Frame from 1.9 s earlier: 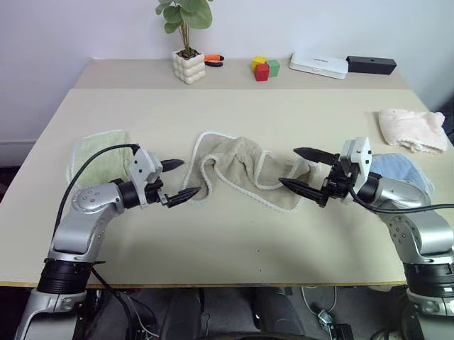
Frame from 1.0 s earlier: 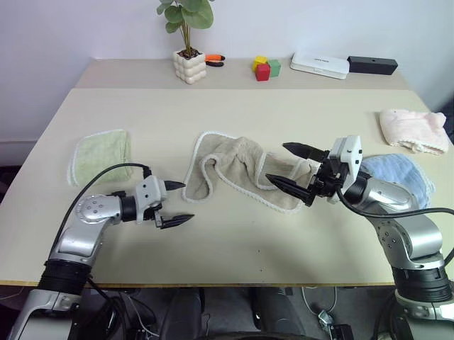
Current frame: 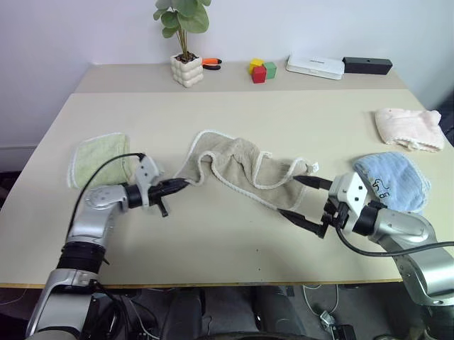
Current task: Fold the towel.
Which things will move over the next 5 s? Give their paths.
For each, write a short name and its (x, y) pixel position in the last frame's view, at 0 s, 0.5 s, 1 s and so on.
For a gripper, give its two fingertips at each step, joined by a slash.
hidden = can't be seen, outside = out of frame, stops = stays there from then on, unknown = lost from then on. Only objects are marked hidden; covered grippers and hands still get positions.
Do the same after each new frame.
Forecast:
beige towel with white trim: (245, 169) (248, 168) (247, 169) (241, 162) (231, 108) (222, 93) (233, 152) (235, 174) (238, 182) (239, 180) (243, 174)
left gripper: (187, 180)/(189, 183) (181, 162)/(183, 165) (176, 161)/(178, 164) (159, 150)/(160, 152) (145, 66)/(148, 69) (134, 69)/(136, 72) (158, 168)/(159, 172) (151, 201)/(153, 204) (146, 195)/(148, 199) (157, 165)/(159, 169) (168, 149)/(170, 152)
right gripper: (292, 177)/(277, 209) (285, 195)/(275, 220) (287, 199)/(284, 204) (312, 179)/(308, 183) (312, 84)/(309, 87) (323, 83)/(320, 87) (320, 176)/(318, 180) (327, 203)/(324, 209) (336, 208)/(334, 214) (332, 185)/(329, 191) (326, 162)/(322, 166)

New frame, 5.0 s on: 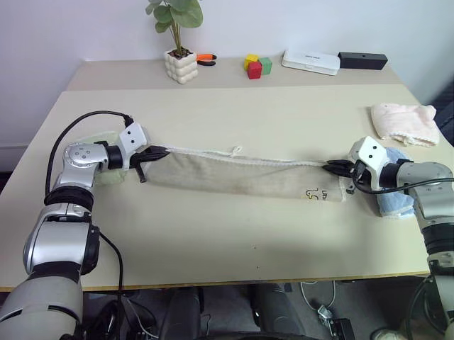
left gripper: (168, 149)/(170, 152) (167, 146)/(170, 149) (161, 135)/(177, 155) (157, 121)/(163, 127) (181, 113)/(184, 115) (191, 136)/(194, 137) (171, 138)/(181, 140) (165, 117)/(187, 127) (181, 130)/(193, 154) (184, 140)/(194, 164) (182, 140)/(194, 164)
right gripper: (326, 162)/(322, 166) (323, 159)/(320, 163) (323, 151)/(310, 173) (322, 143)/(318, 151) (292, 136)/(289, 138) (299, 152)/(296, 153) (315, 157)/(308, 159) (343, 148)/(311, 147) (348, 203)/(321, 191) (336, 196)/(316, 178) (326, 179)/(322, 175)

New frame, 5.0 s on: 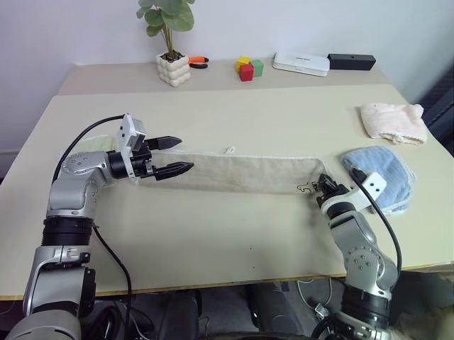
beige towel with white trim: (236, 173) (237, 169) (226, 169) (214, 169) (211, 169) (210, 169) (209, 169) (210, 169) (212, 169) (214, 169) (219, 169)
left gripper: (182, 140)/(194, 164) (180, 142)/(192, 165) (177, 145)/(190, 167) (177, 146)/(190, 168) (176, 146)/(189, 169) (177, 146)/(190, 168) (178, 153)/(192, 173) (178, 162)/(193, 177) (169, 170)/(180, 174) (159, 179)/(168, 171) (160, 183)/(167, 164)
right gripper: (326, 179)/(322, 175) (323, 161)/(321, 158) (289, 156)/(285, 155) (229, 172)/(226, 174) (215, 175)/(200, 187) (234, 138)/(220, 145) (235, 148)/(225, 153) (237, 157)/(224, 169) (251, 153)/(237, 172) (264, 150)/(250, 175) (276, 146)/(263, 175)

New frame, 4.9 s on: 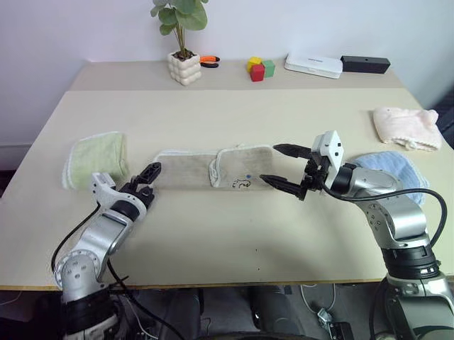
beige towel with white trim: (216, 169) (229, 168) (242, 166) (253, 164) (254, 165) (254, 167) stops
left gripper: (152, 185)/(160, 164) (192, 177)/(197, 164) (231, 170)/(235, 164) (267, 163)/(269, 164) (280, 167)/(291, 170) (273, 169)/(296, 178) (244, 137)/(256, 143) (232, 125)/(236, 125) (237, 145)/(240, 146) (222, 147)/(234, 150) (199, 137)/(221, 145)
right gripper: (272, 147)/(260, 176) (290, 143)/(276, 172) (307, 140)/(292, 169) (322, 138)/(305, 168) (329, 135)/(308, 164) (328, 120)/(305, 148) (309, 115)/(292, 127) (278, 126)/(271, 128) (268, 144)/(263, 146) (292, 140)/(276, 141) (315, 128)/(285, 129)

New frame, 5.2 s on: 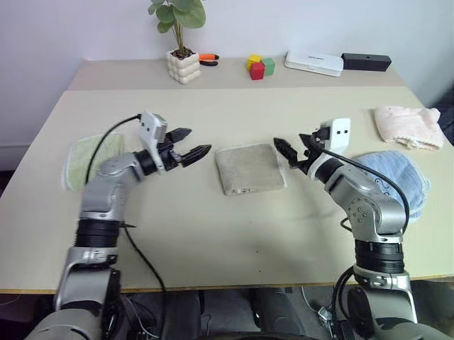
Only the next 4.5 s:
beige towel with white trim: (250, 169) (248, 169) (264, 161) (357, 133) (416, 160) (411, 151) (404, 171) (407, 174) stops
left gripper: (192, 130)/(211, 146) (189, 149)/(203, 171) (196, 145)/(210, 169) (215, 135)/(229, 159) (234, 138)/(246, 162) (234, 142)/(245, 167) (233, 140)/(245, 166) (238, 140)/(250, 165) (221, 139)/(234, 165) (201, 142)/(216, 167)
right gripper: (299, 135)/(274, 137) (271, 168)/(257, 165) (277, 164)/(273, 161) (369, 139)/(366, 134) (432, 170)/(429, 166) (427, 161)/(424, 156) (410, 187)/(407, 182) (415, 194)/(417, 173) (366, 151)/(346, 160) (320, 137)/(295, 169)

